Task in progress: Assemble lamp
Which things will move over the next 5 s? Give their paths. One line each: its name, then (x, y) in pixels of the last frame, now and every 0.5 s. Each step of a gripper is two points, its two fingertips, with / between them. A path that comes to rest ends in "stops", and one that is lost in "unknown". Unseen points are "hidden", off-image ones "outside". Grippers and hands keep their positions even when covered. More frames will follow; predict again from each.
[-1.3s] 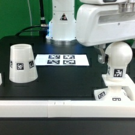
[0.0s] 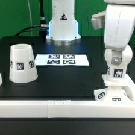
gripper: (117, 63)/(120, 55) (113, 62)/(124, 56) (107, 59)/(130, 58) (105, 57)/(131, 60) (103, 57)/(132, 60) (105, 58)/(133, 56) (110, 60)/(128, 54) (112, 61)/(122, 52) (116, 63)/(117, 52) (115, 62)/(116, 53) (109, 60)/(122, 54)

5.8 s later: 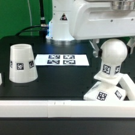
white lamp shade: (23, 64) (23, 64) (23, 64) (23, 64) (23, 64) (23, 64) (23, 64) (23, 64) (23, 64) (24, 62) (32, 56)
white lamp bulb: (113, 57) (107, 57) stops
white lamp base: (106, 90) (103, 89) stops
gripper: (101, 56)/(124, 53) (97, 49)/(125, 46) (75, 32)/(102, 30) (68, 32)/(96, 29) (37, 33)/(63, 30) (36, 35)/(61, 32) (24, 42)/(47, 39) (23, 43)/(46, 40) (23, 50)/(45, 47) (30, 50)/(39, 49) (37, 48)/(38, 48)

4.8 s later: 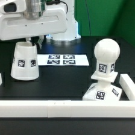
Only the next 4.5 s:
white lamp shade: (25, 61) (41, 47) (49, 39) (71, 28) (89, 18) (104, 12) (107, 26) (107, 41) (107, 62) (107, 62)
gripper: (34, 49)/(36, 49) (44, 40)/(46, 39) (57, 26)/(59, 25) (85, 11)/(87, 11) (101, 2)/(102, 2) outside (118, 9)/(120, 9) (119, 24)/(120, 23) (113, 25)/(123, 23) (105, 19)/(131, 14)

